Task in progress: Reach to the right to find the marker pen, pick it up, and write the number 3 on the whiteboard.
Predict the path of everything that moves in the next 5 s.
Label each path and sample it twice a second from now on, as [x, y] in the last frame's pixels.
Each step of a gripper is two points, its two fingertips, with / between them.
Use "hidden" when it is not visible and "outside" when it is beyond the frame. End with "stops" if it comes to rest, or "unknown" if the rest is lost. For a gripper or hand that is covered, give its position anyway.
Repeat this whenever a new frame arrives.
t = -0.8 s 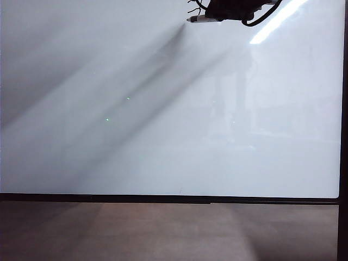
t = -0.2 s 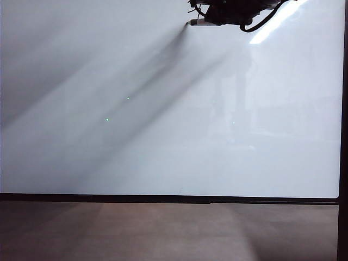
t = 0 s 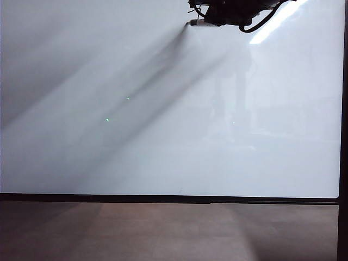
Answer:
marker pen: [206, 23] [207, 23] [210, 24] [214, 22] [215, 22] hidden hidden hidden hidden hidden hidden
black gripper: [218, 26]/[207, 20] [219, 26]/[208, 20] [222, 27]/[210, 21] [226, 26]/[214, 19] [227, 27]/[215, 20] outside outside outside outside outside outside

